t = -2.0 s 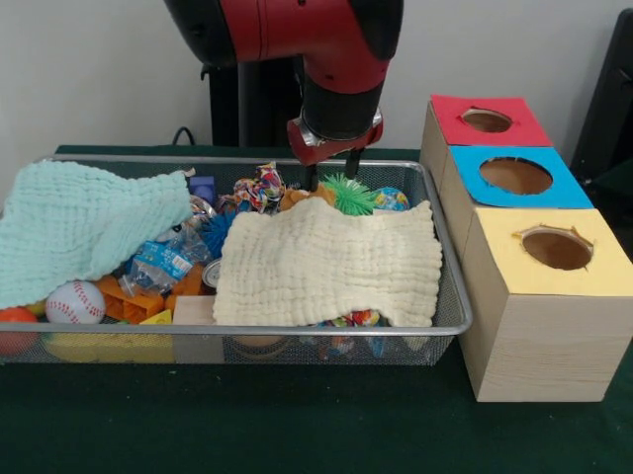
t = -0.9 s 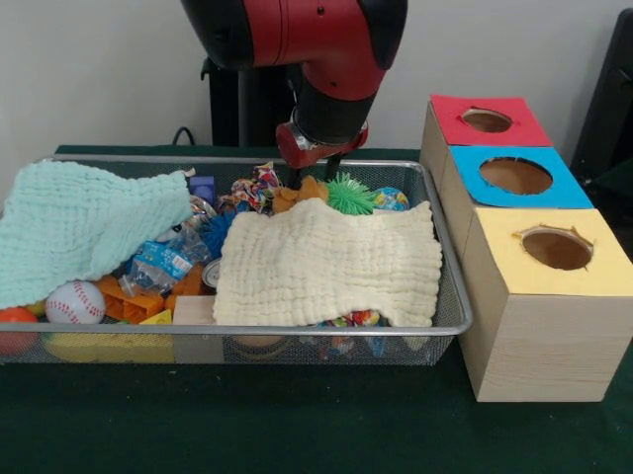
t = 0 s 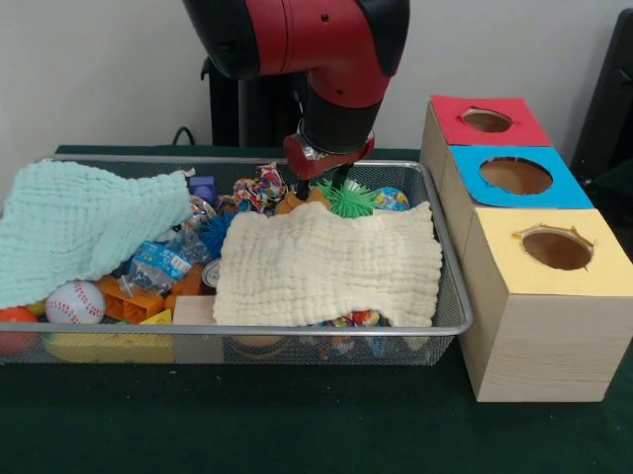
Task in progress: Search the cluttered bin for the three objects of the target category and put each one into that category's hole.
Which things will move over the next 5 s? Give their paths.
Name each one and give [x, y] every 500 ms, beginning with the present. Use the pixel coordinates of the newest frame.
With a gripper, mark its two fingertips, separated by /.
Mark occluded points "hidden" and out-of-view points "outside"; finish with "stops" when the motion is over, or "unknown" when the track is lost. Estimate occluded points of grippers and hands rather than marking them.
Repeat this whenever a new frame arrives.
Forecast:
small brown plush animal: [303, 203] [300, 202] [293, 204] [280, 206] [267, 207] [269, 209] [272, 213] [275, 218] [275, 217] [275, 210] [275, 210]
gripper: [329, 193]/[304, 203] [324, 192]/[300, 202] [318, 193]/[294, 203] [305, 198]/[280, 208] [286, 201]/[259, 210] [275, 207]/[269, 210] [275, 213]/[275, 213] [284, 216]/[284, 216] [287, 210]/[287, 210] [304, 210]/[304, 210] [309, 215]/[309, 215]

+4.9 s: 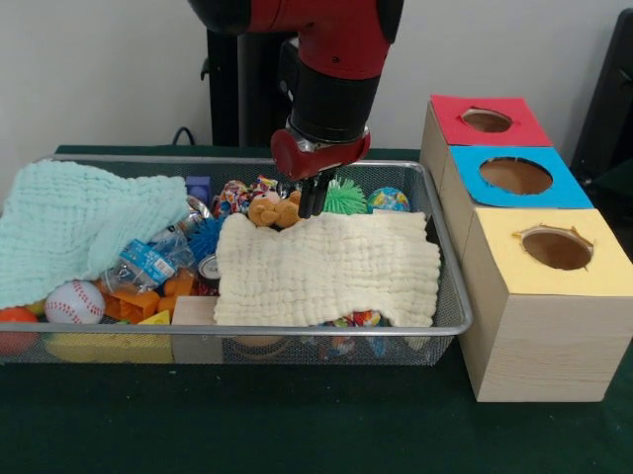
small brown plush animal: [275, 210] [275, 210] [276, 210] [276, 210] [268, 207] [256, 202] [260, 204] [247, 185] [245, 142] [305, 117] [369, 109]
gripper: [308, 214]/[308, 214] [307, 212]/[306, 212] [316, 193]/[292, 203] [312, 200]/[288, 211] [290, 204]/[267, 214] [270, 206]/[267, 207] [272, 207]/[272, 207] [262, 191]/[262, 191] [248, 140]/[248, 140] [309, 113]/[309, 113] [373, 101]/[373, 101]

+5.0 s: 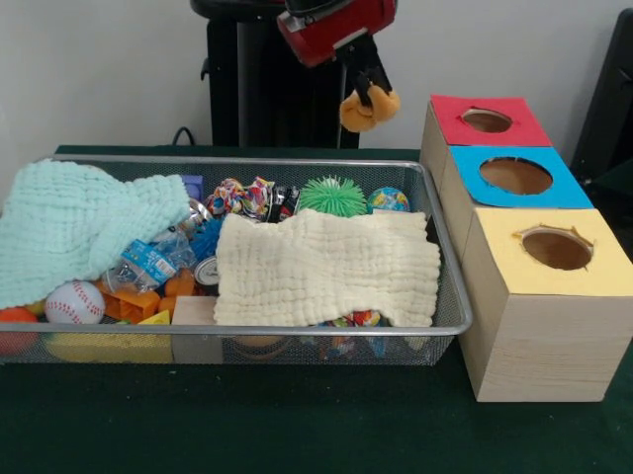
small brown plush animal: [369, 109] [435, 101] [458, 104] [476, 95] [478, 86] [479, 89] [483, 94] [485, 98] [488, 100] [492, 106] [497, 112]
gripper: [373, 101]/[373, 101] [434, 91]/[434, 91] [464, 96]/[464, 96] [483, 87]/[483, 87] [484, 79]/[484, 79] [484, 80]/[484, 80] [491, 89]/[491, 89] [493, 96]/[493, 96] [495, 97]/[495, 97] [498, 99]/[498, 99] [504, 103]/[504, 103]

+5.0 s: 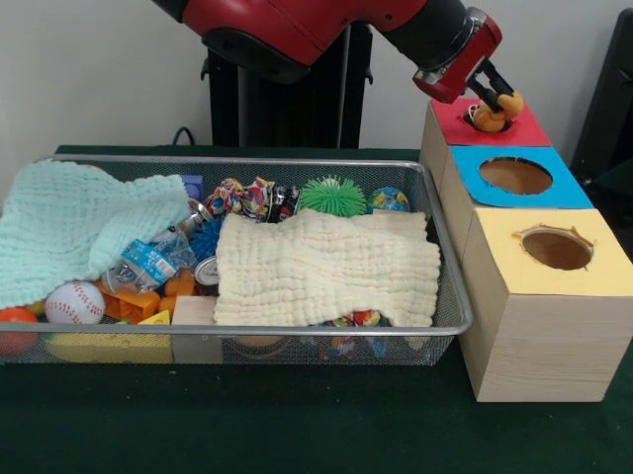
gripper: [504, 103]/[504, 103] [505, 103]/[505, 103] [516, 88]/[496, 114] [508, 83]/[489, 109] [444, 98]/[425, 118] [395, 114]/[374, 130] [329, 133]/[301, 145] [267, 177]/[236, 189] [199, 209]/[168, 221] [134, 222]/[106, 233] [120, 236]/[92, 248]

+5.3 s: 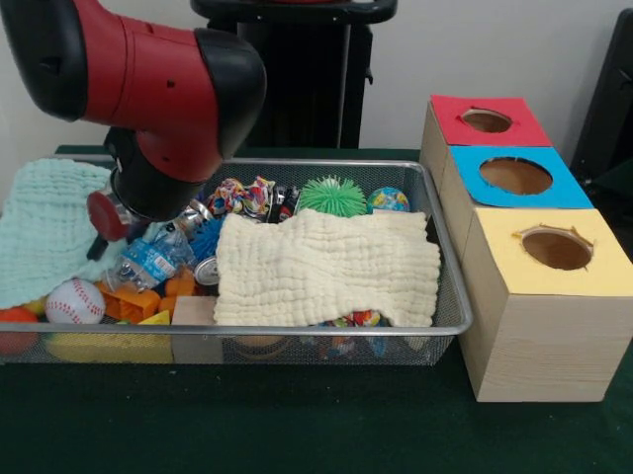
mint green cloth: [76, 227] [74, 229] [72, 231] [71, 230] [73, 224] [100, 188] [168, 131] [209, 108] [219, 107] [212, 135] [199, 182]
gripper: [124, 244]/[97, 258] [118, 261]/[92, 275] [98, 269]/[98, 269] [99, 267]/[99, 267] [114, 221]/[114, 221] [127, 136]/[127, 136] [176, 70]/[176, 70] [223, 49]/[223, 49] [231, 51]/[231, 51] [227, 71]/[227, 71] [206, 176]/[206, 176]

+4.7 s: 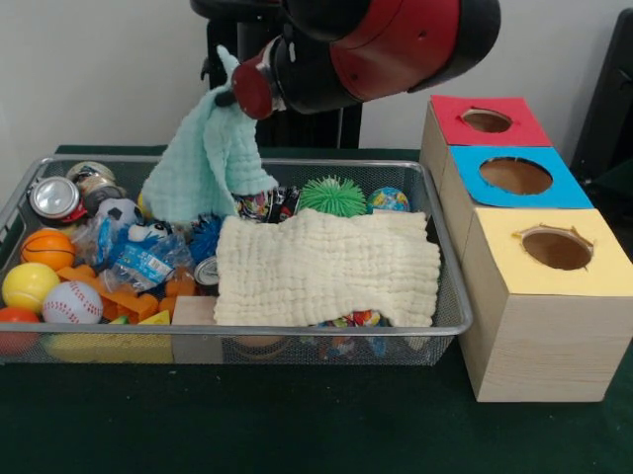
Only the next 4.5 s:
mint green cloth: [207, 154] [194, 200] [188, 201] [190, 205] stops
gripper: [222, 99]/[222, 99] [198, 190]/[198, 190] [179, 193]/[179, 193] [182, 202]/[173, 207] [206, 199]/[181, 212] [250, 206]/[222, 220] [290, 209]/[259, 223] [327, 244]/[292, 258] [344, 257]/[315, 272] [347, 254]/[324, 271]

